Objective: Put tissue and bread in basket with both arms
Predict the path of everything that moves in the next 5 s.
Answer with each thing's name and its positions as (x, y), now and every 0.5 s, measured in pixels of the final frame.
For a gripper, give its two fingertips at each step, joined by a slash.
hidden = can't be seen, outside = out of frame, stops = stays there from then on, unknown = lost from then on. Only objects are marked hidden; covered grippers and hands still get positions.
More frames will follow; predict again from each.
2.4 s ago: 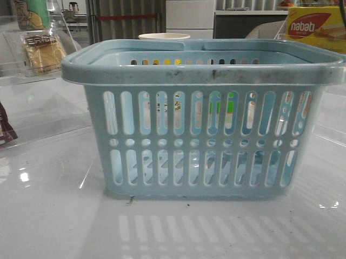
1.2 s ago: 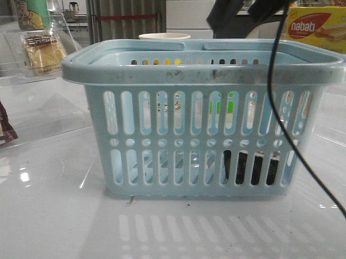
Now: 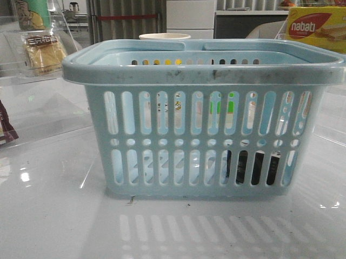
bread in clear wrapper: (43, 53) (43, 53) (43, 53) (43, 53) (43, 53) (44, 52) (44, 51) (37, 16) hidden (181, 22) (186, 87)
left gripper: outside outside outside outside (5, 46)/(46, 49) (16, 49)/(44, 50) (28, 53)/(42, 52) outside outside (170, 5)/(179, 4) (169, 24)/(193, 22)

